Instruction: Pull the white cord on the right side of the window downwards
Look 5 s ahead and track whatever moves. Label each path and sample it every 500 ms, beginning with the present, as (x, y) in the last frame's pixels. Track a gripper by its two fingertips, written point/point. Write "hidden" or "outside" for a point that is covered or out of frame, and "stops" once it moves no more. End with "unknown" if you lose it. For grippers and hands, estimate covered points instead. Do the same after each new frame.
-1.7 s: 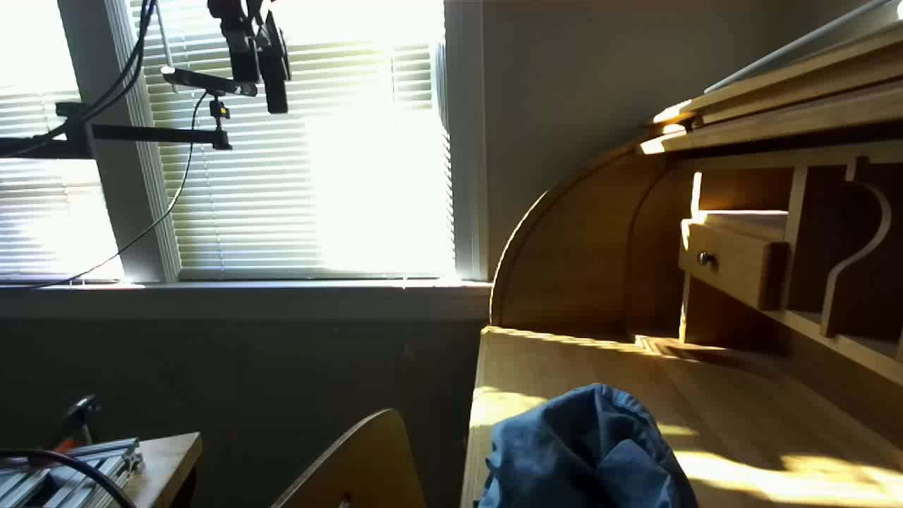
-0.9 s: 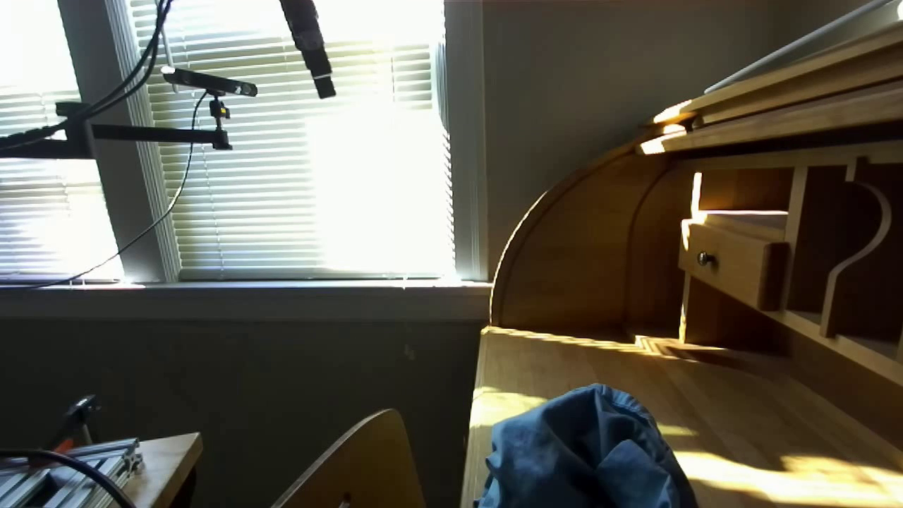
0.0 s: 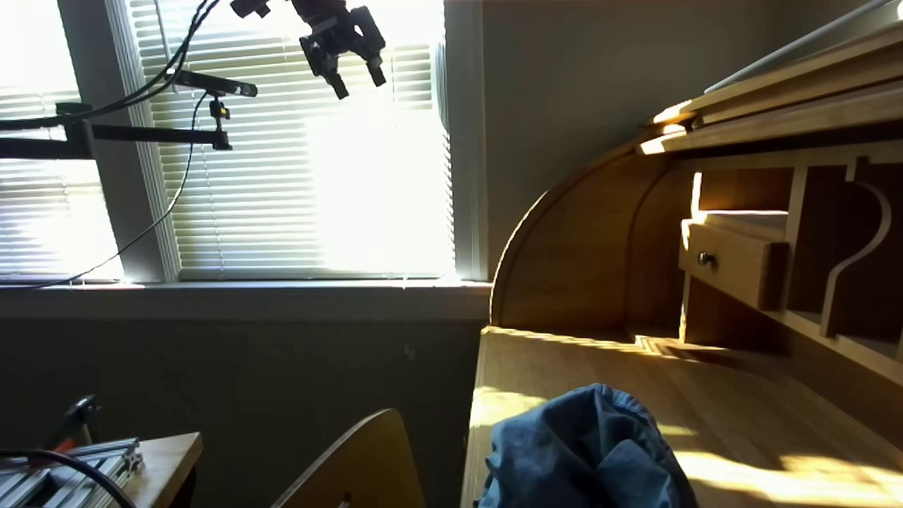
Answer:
gripper: (383, 84)/(348, 96) (383, 97)/(347, 108) (403, 110)/(366, 120) (398, 116)/(359, 122) (403, 123)/(366, 130) (411, 125)/(375, 131) (408, 133)/(387, 136) (403, 135)/(402, 135) (401, 132)/(400, 132) (403, 134)/(402, 134) (394, 158)/(393, 158)

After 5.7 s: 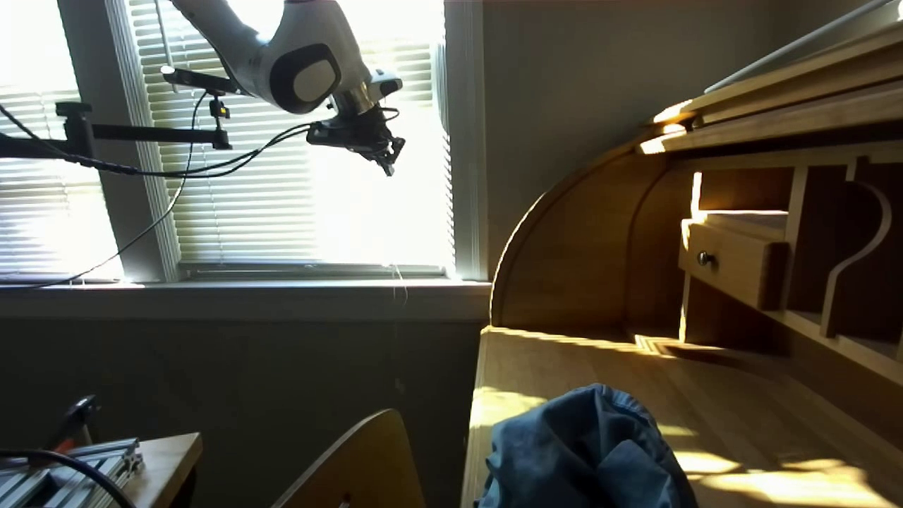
white pull cord: (391, 198) (379, 216) (374, 236) (366, 249) (362, 254) (389, 251) (413, 243) (390, 237) (389, 237) (402, 237) (411, 237)
white slatted window blind: (301, 135) (299, 120) (298, 107) (296, 94) stops
gripper: (392, 174)/(391, 174) (379, 204)/(378, 204) (377, 241)/(376, 240) (366, 275)/(365, 274) (355, 296)/(354, 296) (362, 324)/(345, 317) (391, 271)/(358, 259) (402, 203)/(367, 199) (413, 146)/(377, 148) (429, 92)/(393, 103) (421, 59)/(385, 73)

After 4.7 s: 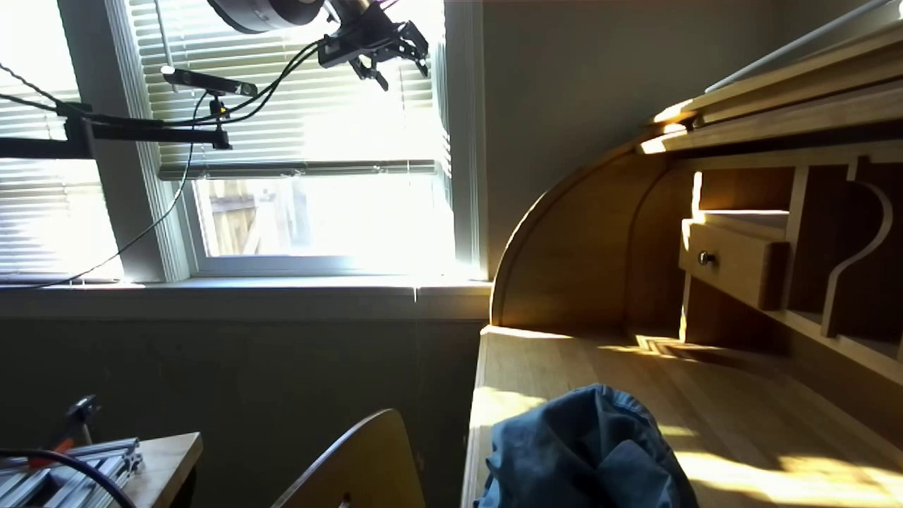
white pull cord: (412, 237) (411, 237) (403, 237) (394, 237) (397, 237) (404, 237) (408, 237) (407, 239) (407, 242) (403, 249) (399, 254)
white slatted window blind: (295, 87) (295, 87) (295, 87) (295, 87) (295, 87) (295, 87) (295, 87) (295, 86) (295, 85) (294, 79) (291, 68)
gripper: (426, 75)/(389, 88) (420, 47)/(384, 61) (419, 38)/(384, 51) (419, 29)/(384, 43) (416, 27)/(381, 40) (411, 32)/(395, 39) (402, 36)/(401, 36) (402, 48)/(401, 48) (404, 54)/(403, 54) (395, 75)/(394, 75) (397, 99)/(396, 99)

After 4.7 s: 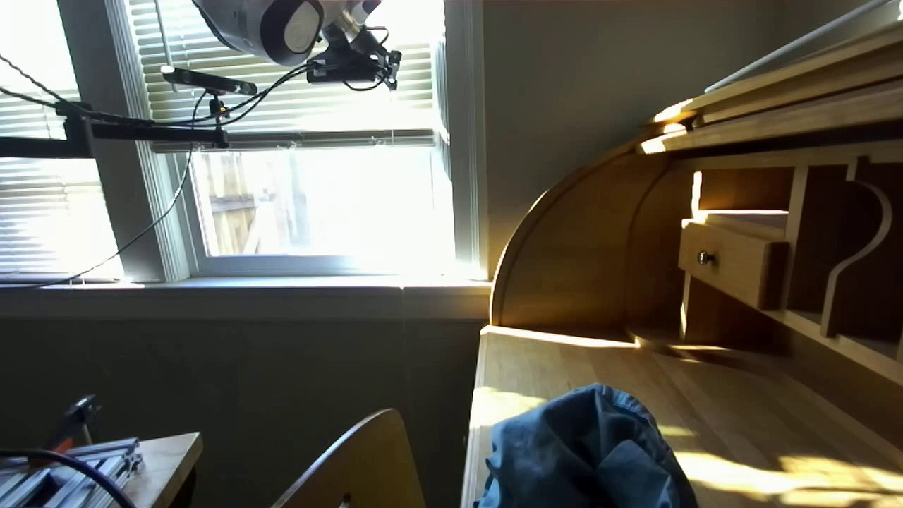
white pull cord: (399, 254) (398, 254) (391, 254) (385, 254) (377, 254) (372, 254) (371, 254) (371, 254) (375, 254) (381, 254) (398, 254)
white slatted window blind: (292, 73) (291, 64) (289, 57) (288, 50) (287, 44) (286, 39) (285, 36) stops
gripper: (396, 87)/(395, 87) (395, 108)/(394, 108) (389, 127)/(388, 127) (382, 142)/(381, 142) (376, 154)/(375, 154) (367, 163)/(366, 162) (368, 169)/(368, 169) (370, 174)/(370, 174) (371, 179)/(371, 179) (376, 224)/(370, 220) (358, 309)/(339, 291)

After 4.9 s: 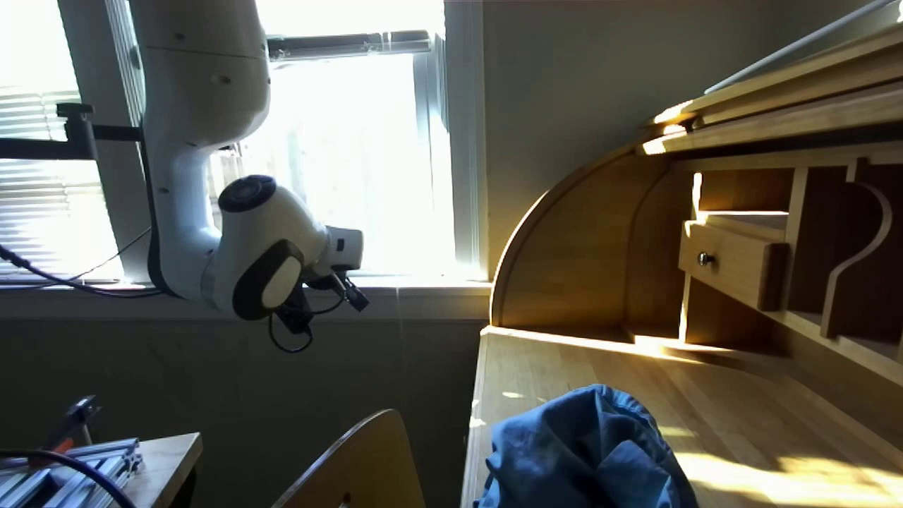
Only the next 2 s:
gripper: (361, 305)/(344, 288) (335, 321)/(306, 299) (364, 262)/(333, 251) (395, 184)/(362, 183) (403, 140)/(367, 147)

